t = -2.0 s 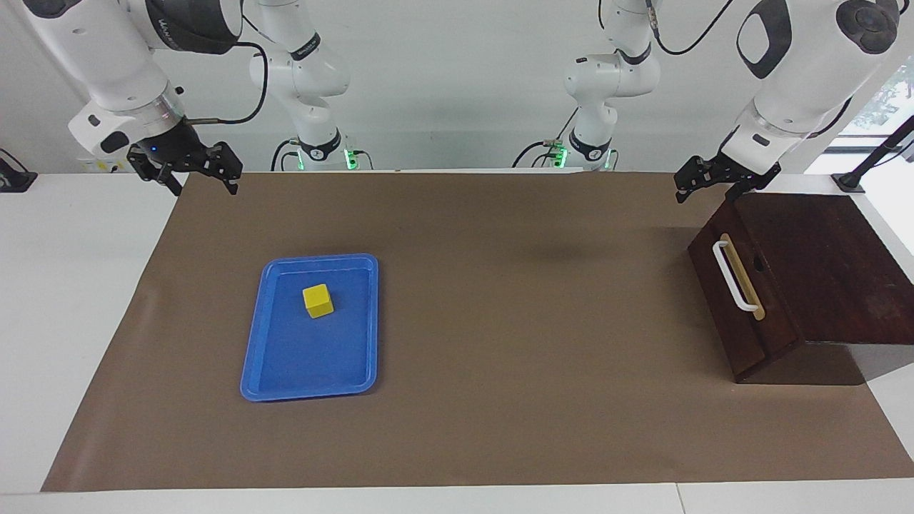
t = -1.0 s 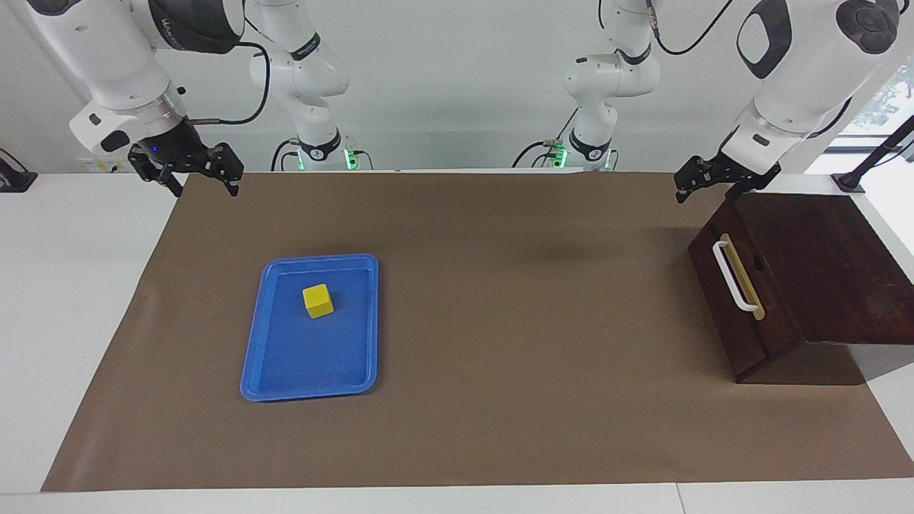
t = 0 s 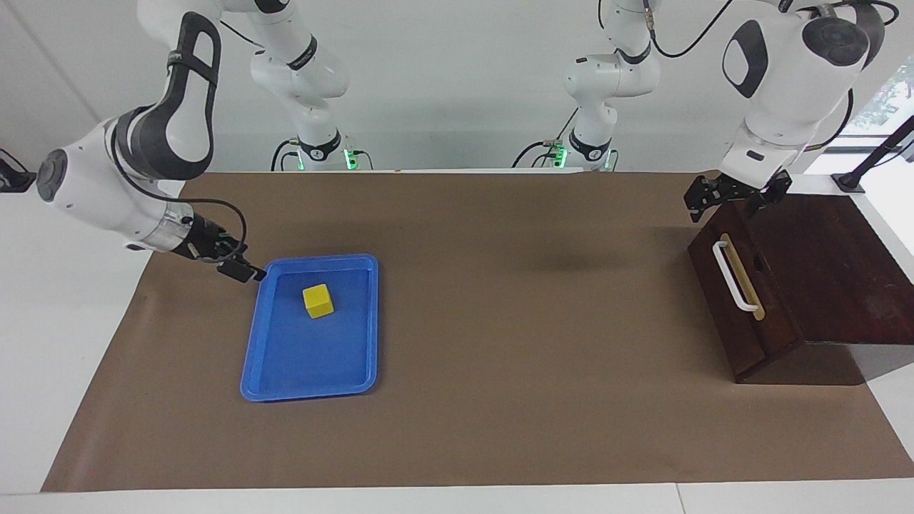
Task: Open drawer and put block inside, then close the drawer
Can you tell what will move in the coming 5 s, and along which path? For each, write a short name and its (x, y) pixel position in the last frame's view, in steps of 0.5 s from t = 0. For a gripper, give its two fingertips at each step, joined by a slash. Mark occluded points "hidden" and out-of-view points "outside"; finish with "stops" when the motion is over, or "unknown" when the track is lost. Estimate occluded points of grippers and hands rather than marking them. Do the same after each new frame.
yellow block: (318, 300) (318, 300) (318, 300) (318, 300) (318, 300) (318, 300) (318, 300) (318, 300) (319, 300) (333, 298) (422, 284)
wooden drawer with white handle: (783, 278) (783, 278) (783, 278) (783, 278) (754, 279) (729, 279) (720, 278) stops
robot's left gripper: (698, 219)/(747, 215) (704, 257)/(755, 253) (689, 281)/(738, 278) (690, 289)/(738, 287) (662, 302)/(707, 295) (622, 300)/(665, 293) (637, 280)/(683, 268) (607, 237)/(640, 215) (555, 224)/(569, 191) (544, 245)/(538, 210) (540, 260)/(528, 225)
robot's right gripper: (246, 252)/(263, 277) (271, 277)/(281, 308) (291, 286)/(298, 320) (298, 284)/(306, 318) (299, 285)/(307, 320) (306, 285)/(316, 319) (306, 286)/(317, 318) (309, 289)/(318, 316) (312, 294)/(318, 313) (323, 288)/(329, 308) (418, 274)/(424, 295)

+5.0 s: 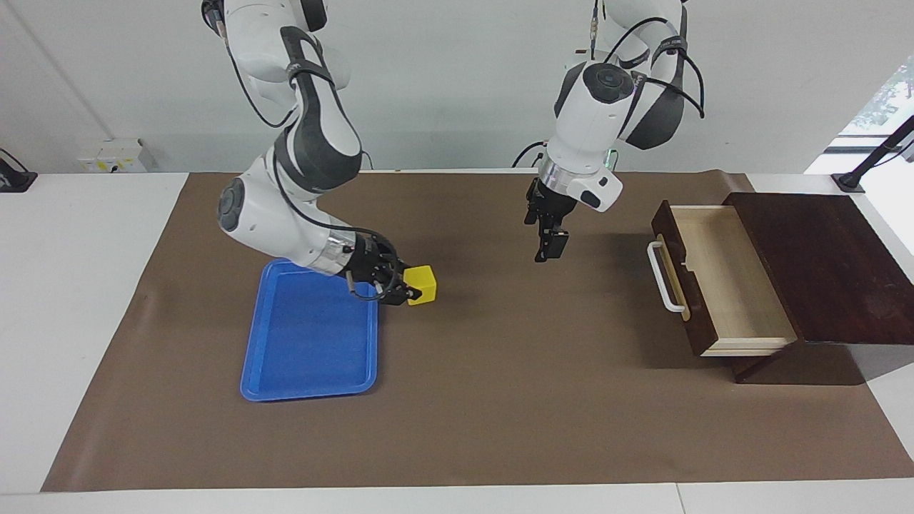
yellow block: (420, 284) (462, 278) (474, 276) (471, 276) (470, 277) (477, 280) (572, 254) (685, 235) (719, 250) (712, 265) (710, 270)
robot's left gripper: (540, 260)/(529, 226) (507, 268)/(492, 234) (493, 290)/(477, 256) (485, 300)/(472, 269) (482, 298)/(473, 277) (488, 301)/(478, 279) (561, 286)/(553, 262) (723, 254)/(715, 229) (723, 268)/(715, 247) (697, 270)/(688, 235) (658, 277)/(653, 241)
robot's right gripper: (414, 274)/(420, 295) (456, 267)/(460, 289) (467, 263)/(471, 286) (467, 264)/(470, 286) (466, 264)/(470, 287) (461, 258)/(465, 294) (435, 263)/(435, 304) (363, 241)/(364, 283) (290, 220)/(305, 251) (222, 206)/(259, 217) (183, 188)/(232, 189)

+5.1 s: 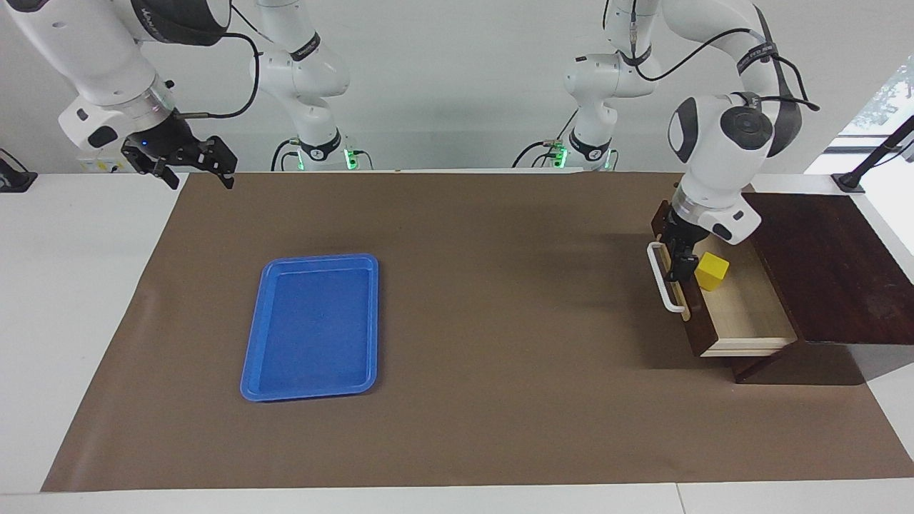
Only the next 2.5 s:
wooden drawer with white handle: (720, 278) (776, 278) stops
robot's left gripper: (674, 279)/(668, 244) (743, 276)/(733, 242) (728, 264)/(731, 232) (681, 204)/(716, 186) (674, 205)/(717, 197) (677, 200)/(720, 194)
robot's right gripper: (177, 185)/(228, 185) (172, 202)/(224, 201) (178, 213)/(229, 212) stops

